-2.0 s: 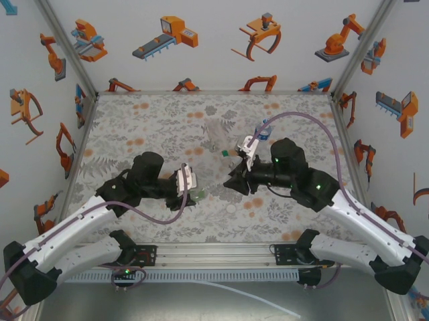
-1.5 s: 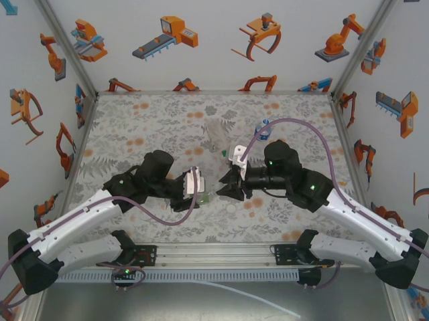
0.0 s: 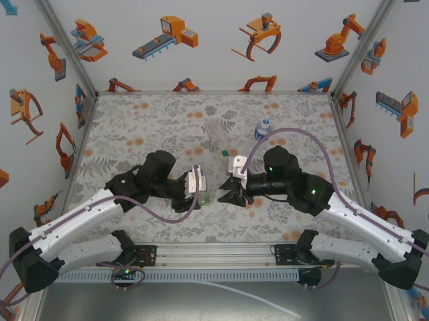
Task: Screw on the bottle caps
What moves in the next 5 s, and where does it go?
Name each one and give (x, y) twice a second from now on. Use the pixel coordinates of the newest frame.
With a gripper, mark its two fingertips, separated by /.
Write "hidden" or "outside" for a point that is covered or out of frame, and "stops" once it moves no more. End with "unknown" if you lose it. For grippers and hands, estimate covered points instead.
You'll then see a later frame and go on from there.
green-tinted plastic bottle: (204, 197) (205, 198) (204, 202) (204, 201) (203, 202) (202, 204) (199, 198) (196, 190) (191, 182) stops
translucent bottle cap: (219, 194) (218, 193) (217, 199) (217, 199) (217, 200) (217, 200) (226, 198) (236, 196) stops
robot's left gripper: (207, 190)/(207, 204) (208, 191)/(207, 205) (207, 195)/(206, 210) (208, 194)/(206, 208) (209, 196)/(207, 211) (207, 198)/(205, 212) (207, 197)/(205, 211) (195, 185)/(198, 198) (191, 176)/(196, 189) stops
robot's right gripper: (215, 194)/(216, 184) (214, 193)/(215, 183) (213, 200)/(213, 190) (214, 199)/(214, 188) (215, 196)/(215, 185) (213, 201)/(212, 191) (213, 198)/(213, 188) (233, 167)/(238, 161) (239, 179)/(247, 178) (235, 183)/(242, 182) (237, 184)/(246, 183)

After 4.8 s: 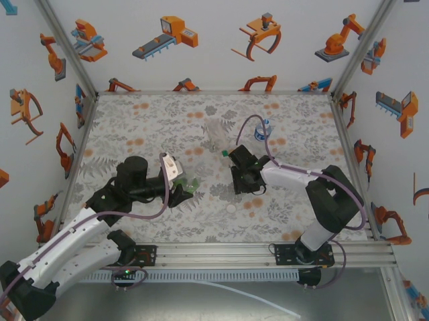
green-tinted plastic bottle: (190, 180) (190, 180) (191, 180) (191, 180) (194, 185) (197, 191) (200, 197) (201, 199) stops
translucent bottle cap: (236, 196) (237, 195) (237, 192) (237, 190) (232, 189) (222, 190) (214, 191) (214, 193) (213, 195) stops
robot's left gripper: (191, 176)/(196, 188) (191, 176)/(196, 188) (192, 175)/(197, 188) (192, 176)/(197, 188) (194, 179)/(197, 193) (201, 188)/(201, 203) (202, 191)/(202, 206) (202, 193)/(202, 207) stops
robot's right gripper: (237, 183)/(246, 182) (237, 184)/(245, 183) (236, 183)/(245, 182) (236, 183)/(244, 181) (224, 169)/(230, 165) (215, 182)/(216, 172) (211, 190)/(212, 180) (209, 193)/(209, 182) (209, 197)/(208, 186) (211, 200)/(209, 189) (207, 199)/(206, 188)

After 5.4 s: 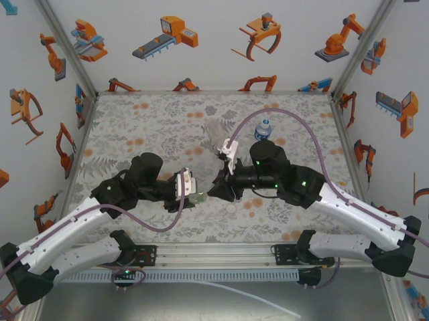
green-tinted plastic bottle: (198, 195) (199, 194) (201, 194) (203, 196) (204, 197) (204, 194) (203, 186) (205, 191) (207, 196) (206, 196) (203, 192)
translucent bottle cap: (209, 190) (211, 189) (213, 188) (215, 190) (215, 192) (215, 189) (213, 178) (215, 183) (219, 190) (217, 191) (214, 185)
robot's left gripper: (200, 188)/(201, 202) (197, 180)/(199, 194) (203, 183)/(205, 197) (205, 191)/(205, 206) (206, 191)/(205, 207) (208, 189)/(207, 204) (207, 180)/(209, 194) (210, 186)/(210, 201) (211, 190)/(209, 205) (210, 190)/(209, 206) (207, 185)/(208, 200)
robot's right gripper: (205, 182)/(208, 175) (210, 165)/(216, 168) (213, 160)/(225, 155) (215, 196)/(215, 176) (211, 197)/(210, 185) (212, 186)/(215, 176) (218, 163)/(225, 165) (215, 164)/(225, 156) (214, 194)/(214, 178) (213, 193)/(213, 183) (212, 174)/(217, 169)

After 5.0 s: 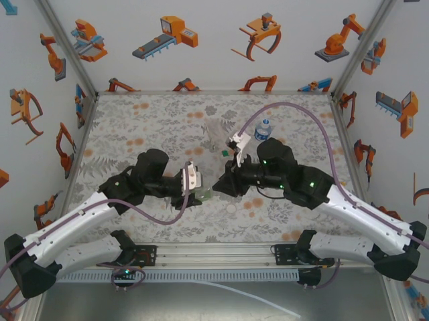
green-tinted plastic bottle: (203, 192) (211, 179) (221, 162) (241, 138) (243, 134) stops
clear bottle with green label: (219, 141) (219, 141) (219, 141) (219, 141) (219, 141) (219, 141) (219, 141) (219, 141) (217, 142) (215, 144) (213, 147)
translucent bottle cap: (214, 185) (221, 171) (230, 153) (242, 127) (244, 123) (244, 123) (245, 123) hidden hidden hidden (245, 123)
robot's left gripper: (207, 185)/(208, 200) (205, 174)/(209, 197) (195, 164)/(205, 191) (178, 158)/(194, 181) (166, 156)/(186, 173) stops
robot's right gripper: (212, 173)/(217, 168) (218, 161)/(224, 162) (237, 140)/(244, 140) (241, 116)/(249, 115) (241, 115)/(248, 114) (240, 108)/(251, 106) (222, 109)/(233, 106) (211, 125)/(224, 122) (208, 131)/(220, 128) (202, 135)/(216, 132) (202, 141)/(213, 138)

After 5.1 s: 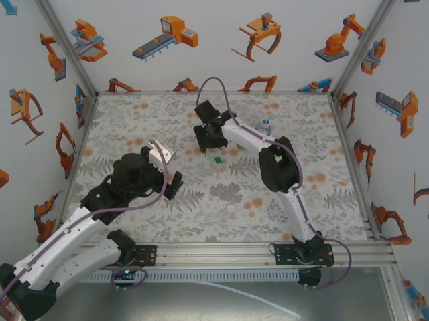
clear bottle with green label: (212, 148) (214, 165) (221, 178) (222, 176) (221, 172) (221, 174) (216, 170) (212, 167) (207, 165) (203, 162) (204, 162)
robot's left gripper: (166, 156)/(186, 173) (158, 156)/(180, 170) (163, 157)/(183, 173) (189, 161)/(200, 182) (211, 168)/(218, 188) (217, 177)/(220, 189) (210, 172)/(215, 184) (195, 164)/(203, 176) (196, 162)/(204, 174) (199, 163)/(206, 175) (202, 158)/(212, 175)
robot's right gripper: (202, 142)/(214, 139) (196, 159)/(204, 147) (216, 186)/(214, 170) (218, 192)/(210, 183) (212, 191)/(202, 185) (213, 190)/(203, 184) (217, 190)/(208, 177) (211, 168)/(227, 146) (229, 128)/(244, 134) (224, 130)/(232, 135) (226, 131)/(233, 136)

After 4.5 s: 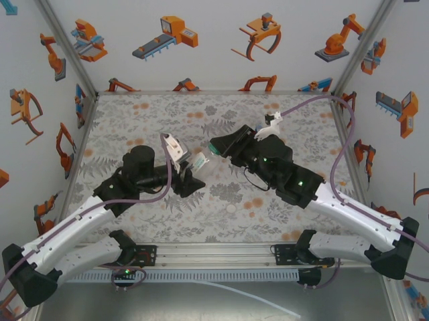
clear bottle with green label: (203, 162) (204, 162) (205, 162) (203, 162) (194, 162) (182, 161) stops
white bottle cap: (231, 209) (231, 209) (231, 209) (231, 209) (231, 209) (231, 209) (231, 209) (231, 209) (231, 209) (221, 208) (229, 210)
robot's left gripper: (199, 163)/(206, 175) (202, 158)/(212, 175) (209, 159)/(216, 170) (205, 159)/(212, 170) (195, 158)/(202, 168) (180, 158)/(189, 168) stops
robot's right gripper: (224, 129)/(232, 135) (226, 131)/(233, 136) (226, 133)/(233, 137) (227, 129)/(241, 134) (229, 144)/(246, 144) (226, 182)/(239, 182) (224, 194)/(236, 193) (223, 196)/(235, 196) (225, 199)/(235, 198) (217, 195)/(221, 196) (230, 196)/(238, 199)

